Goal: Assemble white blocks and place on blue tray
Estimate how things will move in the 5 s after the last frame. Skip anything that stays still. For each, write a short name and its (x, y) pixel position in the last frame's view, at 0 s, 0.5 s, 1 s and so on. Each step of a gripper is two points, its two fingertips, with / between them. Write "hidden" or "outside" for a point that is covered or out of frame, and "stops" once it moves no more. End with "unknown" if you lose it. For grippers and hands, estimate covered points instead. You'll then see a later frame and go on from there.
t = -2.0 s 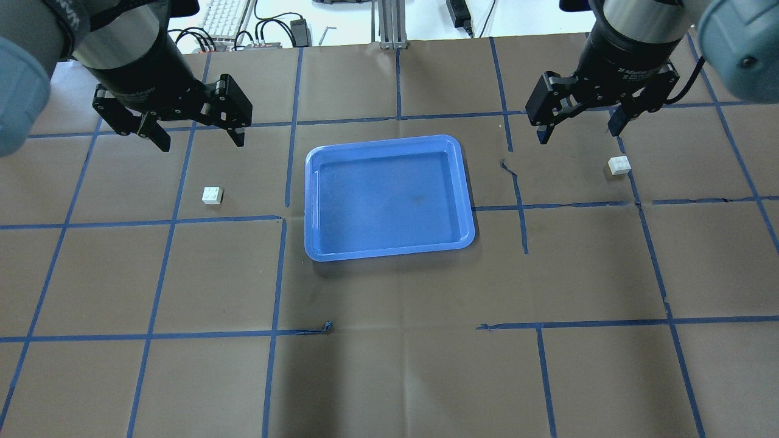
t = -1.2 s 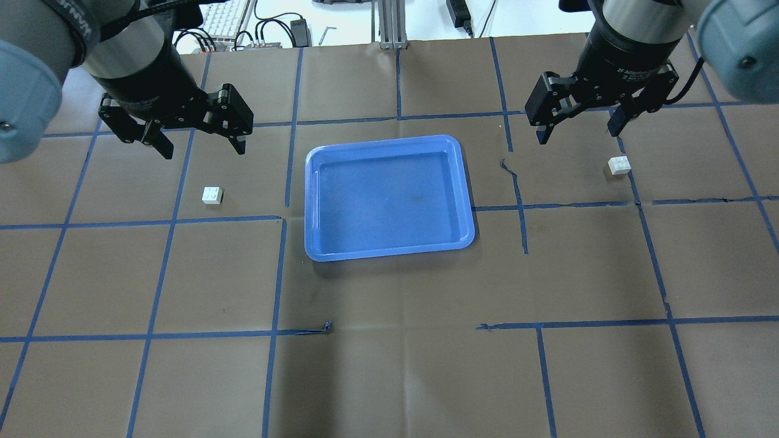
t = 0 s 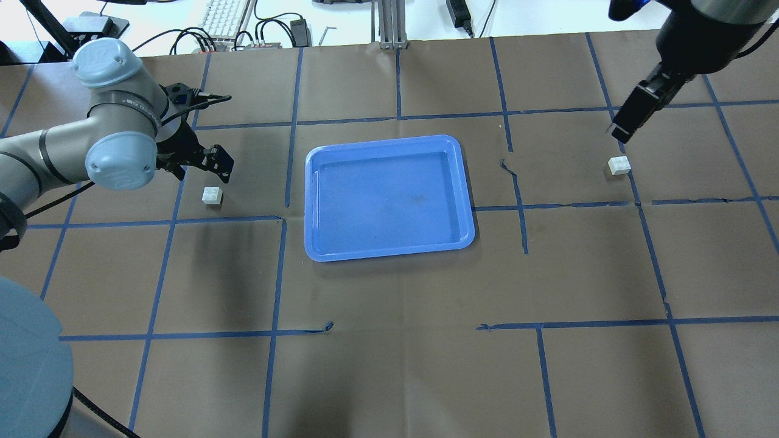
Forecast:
white block: (212, 195) (212, 195) (212, 195) (213, 195) (214, 191) (257, 177) (300, 181) (342, 197) (375, 209) (378, 208) (381, 211)
white block: (618, 165) (618, 165) (618, 165) (618, 165) (618, 165) (618, 165) (618, 165) (618, 165) (619, 165) (621, 162) (623, 138)
robot's left gripper: (185, 176)/(226, 178) (198, 194)/(236, 197) (204, 197)/(230, 199) (206, 197)/(227, 198) (208, 192)/(222, 194) (239, 174)/(253, 180) (317, 182)/(325, 194) (358, 199)/(359, 213) (370, 202)/(371, 217) stops
robot's right gripper: (622, 138)/(660, 102) (703, 144)/(695, 95) (736, 141)/(707, 94) (694, 150)/(676, 107) (653, 164)/(640, 126) (637, 179)/(625, 143) (634, 181)/(622, 146) (629, 180)/(619, 148) (625, 179)/(617, 154) (623, 170)/(619, 156) (630, 144)/(626, 129)

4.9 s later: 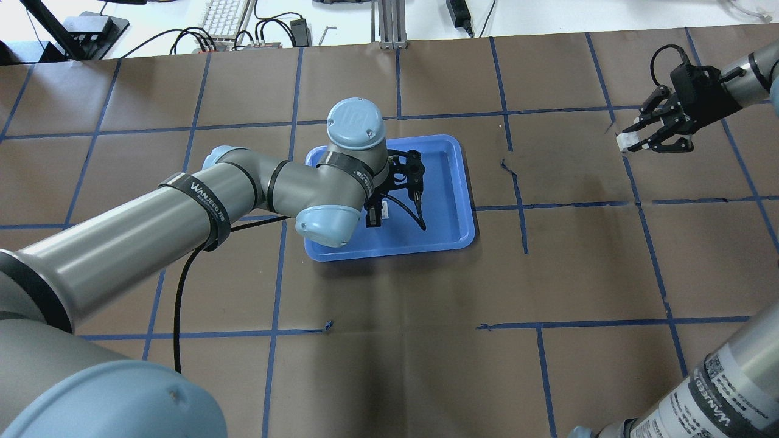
white block: (628, 141) (609, 129) (572, 141) (506, 152) (446, 164) (414, 179) (408, 192) (402, 199) (397, 204) stops
robot's left gripper: (375, 202)/(375, 217) (374, 189)/(378, 221) (361, 171)/(367, 215) (326, 169)/(333, 216) (280, 163)/(296, 208) (246, 164)/(283, 201) (218, 161)/(278, 174) (206, 166)/(272, 162) (204, 164)/(270, 159) (189, 160)/(255, 153) (175, 166)/(241, 157)
robot's right gripper: (630, 151)/(625, 136) (614, 138)/(609, 122) (574, 150)/(570, 134) (510, 161)/(506, 145) (443, 172)/(441, 156) (411, 187)/(412, 172) (406, 201)/(407, 186) (401, 206)/(402, 191) (397, 211)/(397, 196) stops

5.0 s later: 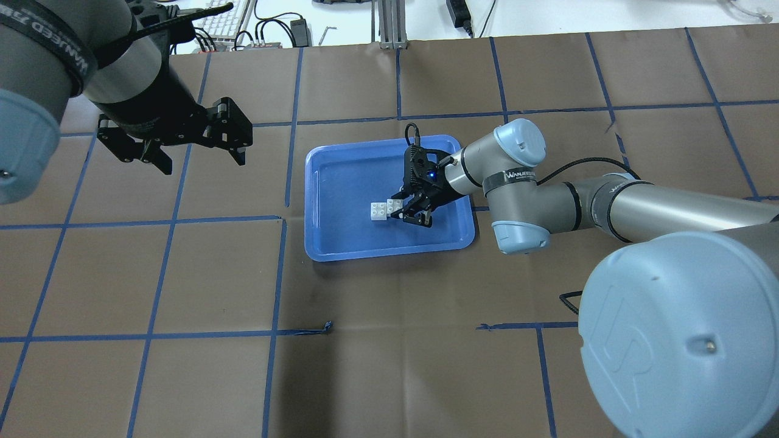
robot's left gripper: (174, 169)/(240, 160) (152, 177)/(221, 166) (143, 170)/(213, 158) (149, 153)/(217, 141) (154, 142)/(220, 137) stops
robot's right gripper: (394, 215)/(394, 200) (394, 218)/(395, 203) (395, 219)/(395, 205) (394, 218)/(394, 204) (393, 218)/(394, 204) (394, 221)/(394, 202) (394, 220)/(395, 194) (407, 188)/(410, 149) (461, 153)/(469, 115) (534, 119)/(560, 88) (553, 103)/(612, 90)

